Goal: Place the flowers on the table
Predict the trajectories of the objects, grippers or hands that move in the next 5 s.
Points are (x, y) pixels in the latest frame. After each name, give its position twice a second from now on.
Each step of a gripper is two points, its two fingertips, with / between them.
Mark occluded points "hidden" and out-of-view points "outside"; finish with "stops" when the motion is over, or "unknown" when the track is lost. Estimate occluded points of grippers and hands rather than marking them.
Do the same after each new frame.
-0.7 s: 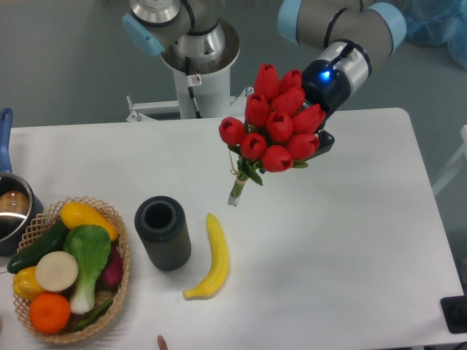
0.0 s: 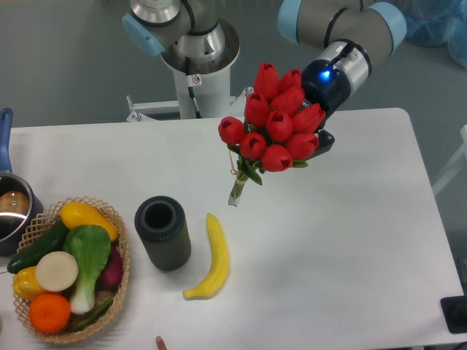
red tulip bouquet: (271, 133) (268, 143) (265, 154) (284, 171) (298, 188) (303, 204) (304, 217) (303, 228) (301, 236) (298, 243) (298, 242)
gripper: (265, 170)/(242, 151) (259, 175)/(236, 157) (264, 180)/(241, 165) (297, 192)/(276, 182) (318, 189)/(299, 181) (321, 201)/(305, 193) (322, 207)/(306, 199) (321, 217)/(304, 208) (318, 225)/(302, 216) (326, 233)/(297, 216) (333, 225)/(298, 206)

